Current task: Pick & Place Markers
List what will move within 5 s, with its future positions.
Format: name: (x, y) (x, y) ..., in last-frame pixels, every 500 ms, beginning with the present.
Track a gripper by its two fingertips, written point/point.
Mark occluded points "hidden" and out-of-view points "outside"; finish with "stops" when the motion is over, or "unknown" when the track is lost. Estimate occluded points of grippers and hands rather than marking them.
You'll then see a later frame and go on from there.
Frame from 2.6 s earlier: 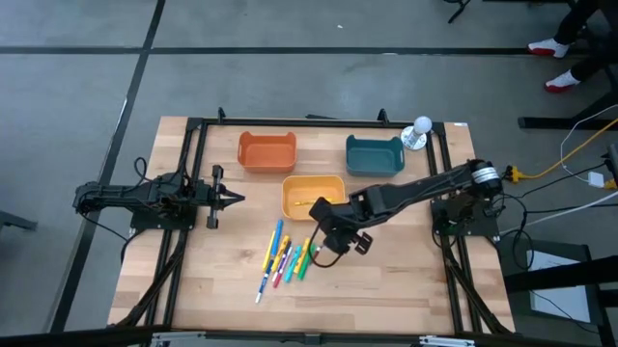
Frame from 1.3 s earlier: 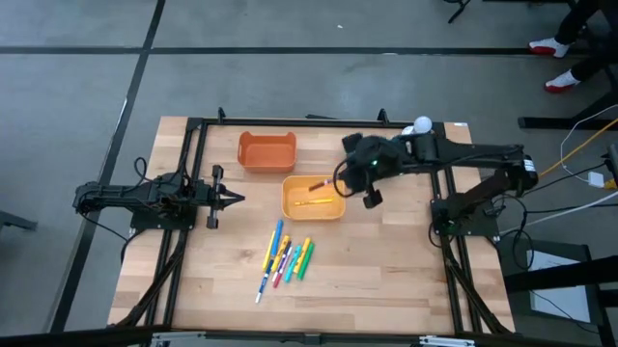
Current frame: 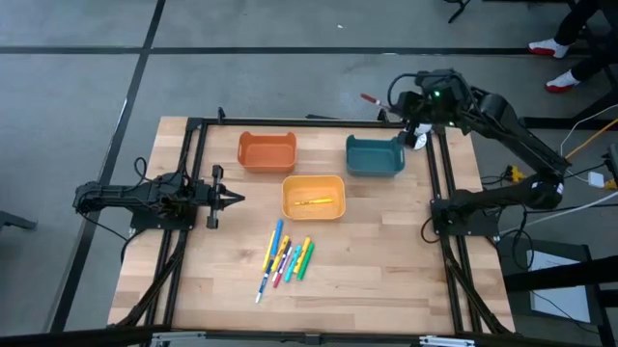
red-capped white marker: (383, 106) (394, 102) (395, 99) (393, 110) (391, 125) (386, 136) (379, 144) (373, 151) (372, 155) (369, 157) (367, 160)
robot's right gripper: (394, 110)/(394, 109) (404, 108)/(405, 106) (407, 105)/(408, 104) (401, 114)/(402, 113) (400, 130)/(401, 129) (394, 143)/(395, 142) (384, 145)/(385, 144) (384, 152)/(384, 151) (381, 156)/(381, 155) stops

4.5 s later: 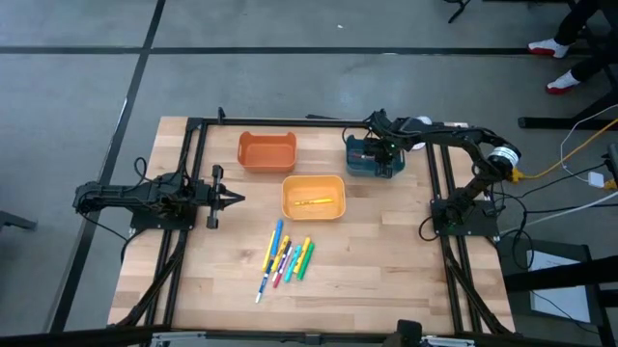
robot's right gripper: (378, 156)/(378, 155) (378, 158)/(379, 154) (378, 158)/(379, 153) (380, 154)/(380, 153) (381, 144)/(381, 144) (377, 131)/(377, 131) (364, 130)/(364, 130) (354, 153)/(354, 153) (351, 195)/(351, 195) (346, 223)/(346, 223) (333, 240)/(333, 240)

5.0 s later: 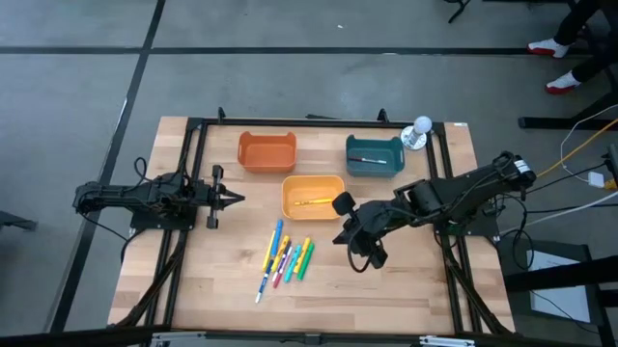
robot's right gripper: (333, 240)/(333, 240) (326, 240)/(326, 240) (324, 249)/(324, 249) (319, 257)/(319, 257) (314, 259)/(314, 259) (315, 258)/(310, 253) (315, 257)/(308, 250) (316, 253)/(306, 245) (317, 254)/(307, 246) stops

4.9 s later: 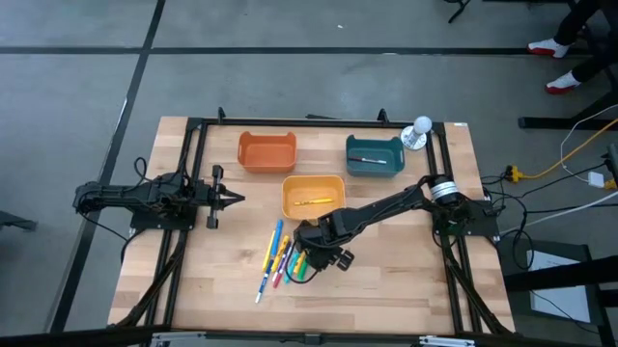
green marker: (306, 261) (306, 261) (306, 261) (306, 261) (306, 261) (307, 262) (308, 262) (309, 262) (299, 259) (285, 251) (273, 236)
robot's right gripper: (321, 256)/(311, 249) (313, 256)/(303, 249) (316, 257)/(306, 251) (315, 258)/(306, 251) (315, 257)/(306, 250) (316, 257)/(307, 251) (313, 255)/(310, 253) (315, 254)/(311, 252) (313, 252)/(310, 249) (291, 249)/(288, 246) (281, 232)/(278, 228)

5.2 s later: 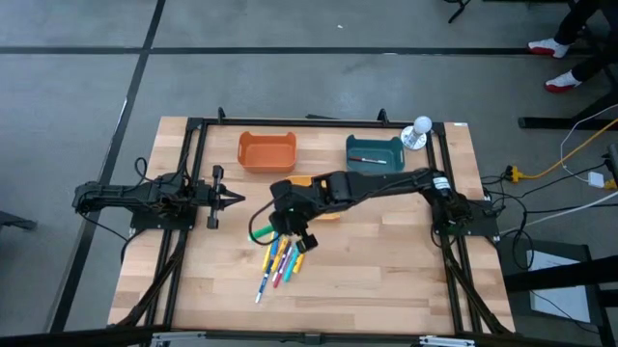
green marker: (269, 228) (265, 210) (275, 202) (288, 172) (291, 157) (290, 155) (289, 157) (287, 158) (283, 159) (276, 153) (272, 148)
robot's left gripper: (246, 199)/(246, 199) (246, 199)/(246, 199) (246, 199)/(246, 199) (246, 199)/(246, 199) (246, 199)/(246, 199) (246, 199)/(246, 199) (245, 201)/(245, 201) (240, 193)/(240, 194) (235, 175)/(234, 178) (243, 159)/(241, 172) (253, 142)/(253, 161)
robot's right gripper: (278, 225)/(276, 221) (272, 211)/(271, 206) (282, 203)/(281, 198) (294, 174)/(294, 169) (298, 159)/(299, 155) (298, 163)/(298, 158) (296, 165)/(296, 161) (296, 165)/(296, 161) (292, 170)/(293, 166) (284, 163)/(284, 159) (277, 157)/(277, 152)

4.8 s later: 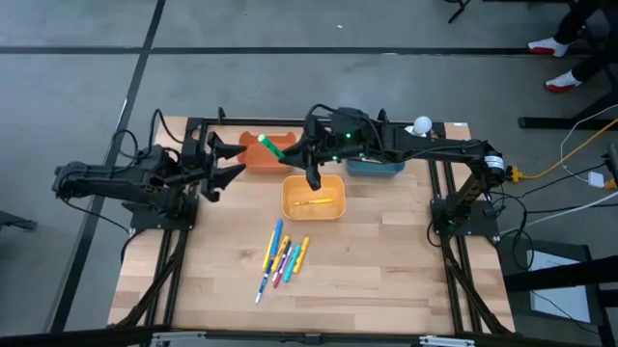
green marker: (272, 147) (271, 150) (270, 152) (268, 154) (269, 153) (269, 154) (270, 155) (273, 155) (274, 148) (271, 135) (267, 121)
robot's left gripper: (249, 148)/(248, 165) (258, 137)/(259, 158) (268, 137)/(269, 158) (273, 140)/(273, 158) (273, 147)/(273, 152) (273, 147)/(273, 152) (273, 147)/(273, 152) (274, 145)/(274, 150) (277, 140)/(278, 144) (274, 125)/(275, 129) (270, 112)/(272, 116)
robot's right gripper: (279, 158)/(279, 154) (275, 158)/(276, 154) (275, 164)/(275, 159) (275, 165)/(275, 160) (275, 165)/(275, 160) (275, 167)/(275, 159) (275, 170)/(275, 155) (294, 157)/(294, 146) (313, 152)/(313, 152) (345, 140)/(345, 140) (349, 140)/(349, 139)

